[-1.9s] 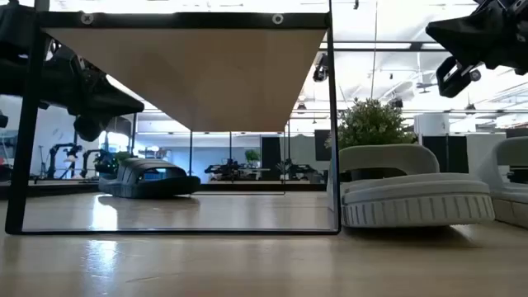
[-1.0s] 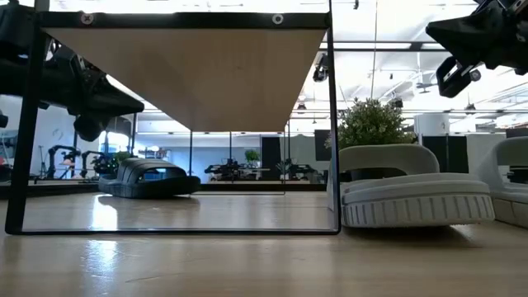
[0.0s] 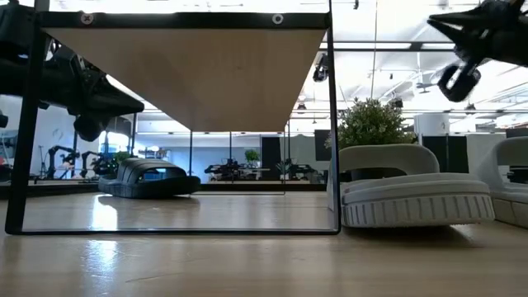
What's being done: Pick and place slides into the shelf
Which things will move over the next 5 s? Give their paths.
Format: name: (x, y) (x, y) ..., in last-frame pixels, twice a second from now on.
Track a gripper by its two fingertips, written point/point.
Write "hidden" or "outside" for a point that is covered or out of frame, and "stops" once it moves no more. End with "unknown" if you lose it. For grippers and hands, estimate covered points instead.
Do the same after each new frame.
light grey slide sandal: (513, 183) (513, 183) (513, 183) (513, 183) (513, 183) (513, 183) (513, 183) (513, 183) (518, 167) (486, 70) (382, 8)
robot's left gripper: (141, 111)/(141, 111) (141, 111)/(141, 111) (143, 104)/(143, 104) (144, 95)/(144, 95) (144, 95)/(144, 95) (144, 96)/(144, 96) (144, 99)/(144, 99) (145, 107)/(145, 107) (145, 111)/(145, 111) (149, 103)/(149, 103) (150, 104)/(150, 104)
robot's right gripper: (429, 24)/(429, 24) outside outside outside outside outside outside outside outside outside outside

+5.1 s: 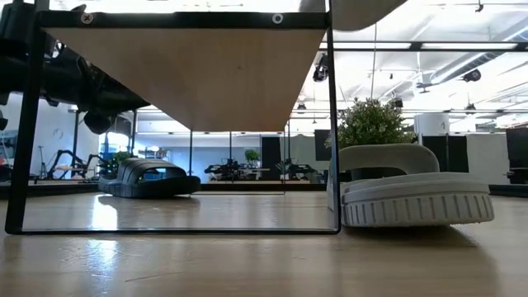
light grey slide sandal: (353, 3) (328, 10) (276, 39) (261, 62) (260, 79) (260, 82) stops
robot's left gripper: (150, 104)/(150, 104) (141, 25)/(141, 25) (128, 2)/(128, 2) outside (129, 1)/(129, 1) (135, 15)/(135, 15) (140, 23)/(140, 23) (141, 25)/(141, 25) (146, 36)/(146, 36) (155, 44)/(155, 44) (172, 9)/(172, 9)
robot's right gripper: outside (280, 8)/(280, 8) (234, 46)/(233, 46) (232, 68)/(229, 63) (244, 83)/(237, 73) (230, 73)/(223, 63) (238, 81)/(233, 73) (269, 93)/(265, 87) (318, 56)/(321, 58) (380, 73)/(387, 75) (394, 68)/(395, 68)

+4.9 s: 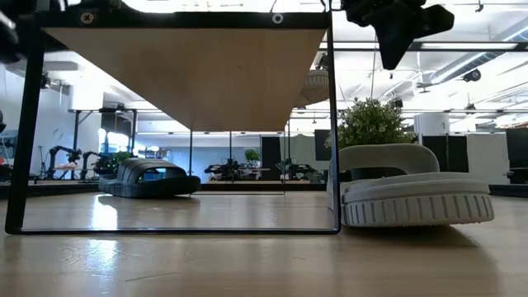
light grey slide sandal: (260, 84) (260, 84) (260, 84) (257, 86) (249, 92) stops
light grey slide sandal: (407, 189) (407, 189) (407, 189) (407, 189) (407, 189) (407, 189) (407, 189) (407, 189) (406, 187) (404, 183) (402, 179)
robot's left gripper: (166, 13)/(166, 13) (176, 59)/(176, 59) (187, 92)/(187, 92) (190, 98)/(190, 98) (176, 101)/(176, 101) (172, 98)/(172, 98) (160, 66)/(160, 66) (159, 79)/(159, 79) stops
robot's right gripper: (390, 70)/(391, 70) (401, 71)/(401, 71) (378, 99)/(378, 99) (335, 102)/(336, 102) (321, 104)/(322, 104) (327, 106)/(328, 106) (377, 64)/(377, 65) (436, 74)/(428, 83) (411, 105)/(404, 101) (407, 147)/(399, 136) (391, 175)/(392, 166)

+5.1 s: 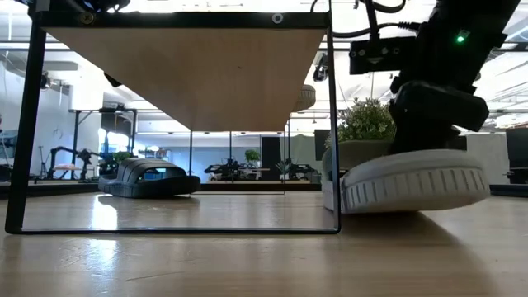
light grey slide sandal: (402, 177) (435, 118) (389, 62) (323, 7) (263, 8) (202, 10) (216, 24) (230, 37) (235, 43) stops
robot's left gripper: (157, 82)/(157, 82) (157, 82)/(157, 82) (159, 85)/(159, 85) (164, 75)/(164, 75) (154, 8)/(154, 8) outside outside outside outside outside outside
robot's right gripper: (388, 173)/(389, 167) (402, 140)/(402, 140) (435, 58)/(436, 58) outside outside outside (207, 29)/(205, 31) (245, 50)/(236, 57) (282, 24)/(279, 36) (294, 29)/(294, 29) outside

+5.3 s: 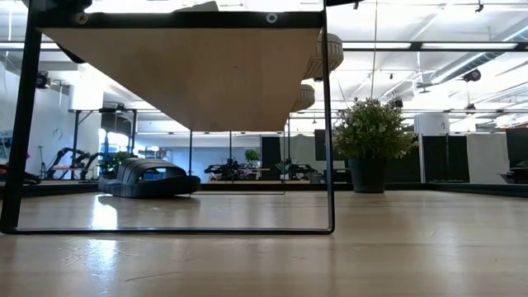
light grey slide sandal: (235, 43) (235, 43) (235, 45) (235, 51) (235, 57) (235, 64) stops
robot's left gripper: outside outside (97, 22)/(97, 22) (131, 41)/(131, 41) (139, 46)/(139, 46) (131, 33)/(131, 33) outside outside outside outside outside
robot's right gripper: outside outside (268, 39)/(269, 39) (251, 52)/(251, 53) (253, 54)/(253, 54) (260, 56)/(260, 57) (319, 3)/(319, 3) outside outside outside/(512, 9) outside/(503, 15)

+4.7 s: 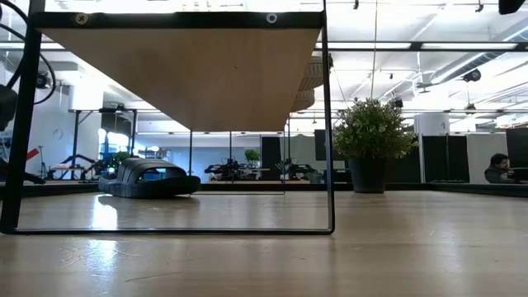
robot's right gripper: outside/(508, 12) outside/(502, 16) outside/(502, 16) outside/(502, 19) outside/(500, 18) outside/(497, 19) outside/(491, 21) outside/(492, 21) outside/(492, 22) stops

